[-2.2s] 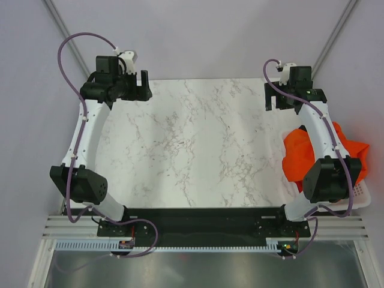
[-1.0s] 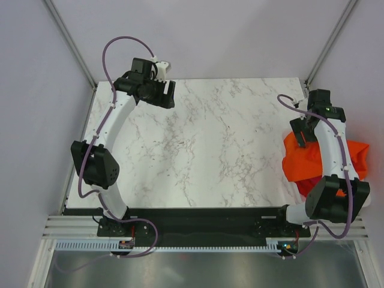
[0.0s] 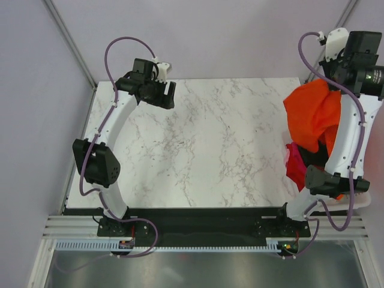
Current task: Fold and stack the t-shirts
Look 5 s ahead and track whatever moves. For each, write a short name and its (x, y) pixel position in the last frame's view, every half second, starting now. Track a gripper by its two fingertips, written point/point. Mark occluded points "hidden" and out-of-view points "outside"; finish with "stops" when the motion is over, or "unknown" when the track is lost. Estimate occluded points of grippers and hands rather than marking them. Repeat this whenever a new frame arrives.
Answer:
orange t-shirt: (318, 120) (281, 103) (207, 90) (219, 134) (220, 136) (220, 136) (218, 136) (215, 138) (213, 139) (213, 139) (209, 137)
robot's left gripper: (158, 101)/(174, 106) (142, 91)/(160, 96) (126, 87)/(146, 91) (144, 109)/(159, 114) (167, 138)/(178, 147) (171, 137)/(179, 143) (175, 139)/(175, 139) (169, 141)/(169, 141) (167, 138)/(167, 138) (167, 138)/(167, 138) (154, 126)/(154, 126)
robot's right gripper: (333, 81)/(333, 81) (282, 41)/(282, 41) (235, 49)/(235, 49) (247, 114)/(252, 109) (232, 127)/(236, 121) (233, 130)/(236, 124) (230, 136)/(234, 130) (213, 130)/(216, 124) (206, 134)/(210, 128) (210, 134)/(212, 131) (223, 111)/(223, 111)

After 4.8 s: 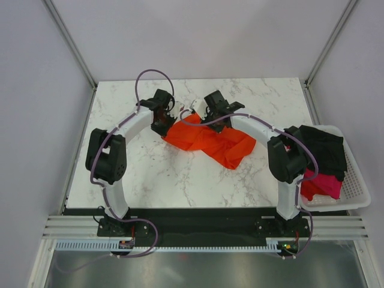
orange t-shirt: (212, 139) (203, 135) (202, 142) (195, 142) (194, 141) (194, 140) (194, 140) (197, 141) (206, 132) (204, 109) (210, 105)
robot's left gripper: (164, 136)/(164, 136) (144, 115)/(144, 115) (150, 134)/(150, 134) (151, 136)/(151, 136) (151, 136)/(151, 136) (151, 137)/(151, 137) (151, 137)/(151, 137) (151, 135)/(151, 135) (146, 97)/(146, 97) (124, 62)/(124, 62) (91, 63)/(91, 63)
robot's right gripper: (214, 128)/(214, 128) (252, 110)/(252, 110) (249, 139)/(251, 135) (222, 164)/(222, 161) (220, 170)/(219, 167) (219, 170)/(219, 168) (219, 172)/(219, 171) (221, 163)/(221, 163) (246, 89)/(246, 89) (272, 49)/(272, 49) (337, 41)/(337, 41)

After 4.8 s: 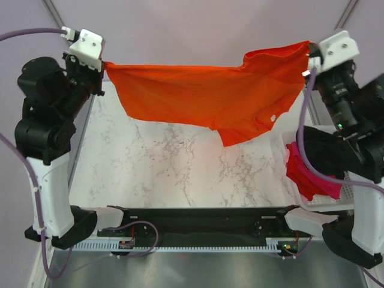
orange t-shirt: (213, 93) (202, 132) (194, 147) (195, 92) (201, 102) (203, 136) (192, 168) (195, 148) (194, 139) stops
robot's left gripper: (102, 62)/(102, 62) (107, 70)/(107, 70) (140, 101)/(140, 101) (134, 67)/(134, 67) (100, 75)/(100, 75) (101, 82)/(101, 82) (137, 114)/(137, 114) (141, 101)/(141, 101) (144, 90)/(144, 90) (142, 93)/(142, 93) (141, 94)/(141, 94)
robot's right gripper: (312, 42)/(312, 42) (302, 54)/(302, 54) (244, 74)/(244, 74) (252, 50)/(252, 50) (307, 56)/(307, 56) (308, 59)/(308, 59) (245, 89)/(245, 89) (238, 73)/(238, 73) (236, 72)/(236, 72) (237, 84)/(237, 84) (237, 96)/(237, 96)

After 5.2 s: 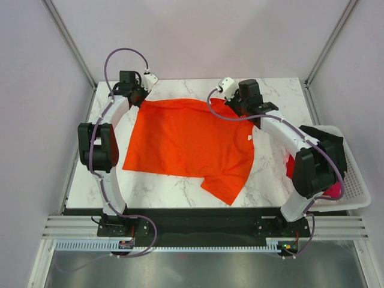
robot's left gripper: (140, 99)/(140, 99) (137, 112)/(137, 112) (127, 105)/(135, 112) (140, 102)/(140, 102) (143, 111)/(143, 111) (143, 110)/(143, 110) (139, 99)/(145, 102) (132, 104)/(146, 110) (137, 122)/(148, 126) (136, 129)/(147, 133) (128, 137)/(140, 141)
robot's right gripper: (235, 105)/(235, 105) (237, 128)/(237, 128) (237, 133)/(239, 130) (239, 122)/(241, 120) (241, 120)/(243, 118) (240, 108)/(242, 107) (241, 102)/(244, 99) (244, 159)/(244, 152) (239, 179)/(236, 172) (239, 185)/(236, 179) (237, 185)/(237, 185)

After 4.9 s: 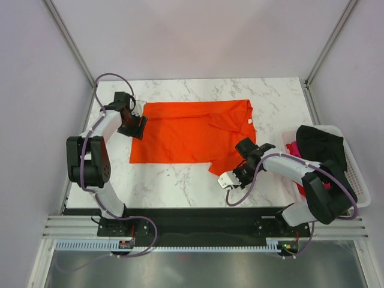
orange t-shirt: (196, 136) (196, 136) (196, 136) (194, 129) (193, 122) (192, 120) (192, 121) (192, 121) (192, 121) (192, 125) (188, 138)
robot's left gripper: (130, 135)/(141, 139) (128, 155)/(138, 157) (134, 162)/(134, 162) (132, 146)/(132, 146) (133, 121)/(133, 121) (135, 115)/(136, 115) (131, 114)/(140, 117) (140, 127)/(144, 134) (138, 127)/(141, 132) (138, 138)/(138, 138) (147, 168)/(147, 168)
robot's right gripper: (237, 185)/(237, 185) (237, 183)/(237, 183) (237, 182)/(237, 182) (240, 144)/(240, 144) (241, 111)/(241, 111) (237, 101)/(237, 101) (233, 99)/(239, 92) (229, 112)/(235, 106) (229, 120)/(235, 114) (232, 117)/(237, 112) (235, 126)/(240, 121)

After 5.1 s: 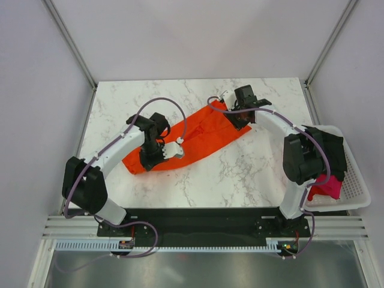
orange t-shirt: (187, 140) (189, 145) (193, 144) (198, 145) (199, 144) (199, 144) (199, 144) (199, 144) (199, 144) (200, 140) (201, 128)
robot's left gripper: (149, 171)/(149, 171) (174, 179)/(174, 179) (198, 181)/(198, 181) (218, 169)/(220, 177) (167, 151)/(178, 153) (164, 184)/(174, 181) (162, 188)/(172, 184) (165, 193)/(171, 189) (170, 189)/(171, 188) (172, 180)/(172, 180) (174, 146)/(174, 146)
robot's right gripper: (235, 127)/(240, 122) (235, 136)/(240, 132) (225, 116)/(230, 112) (226, 106)/(231, 102) (234, 138)/(241, 138) (218, 188)/(223, 191) (216, 193)/(221, 196) (213, 193)/(217, 195) (213, 194)/(216, 195) (217, 187)/(217, 187) (219, 160)/(219, 160)

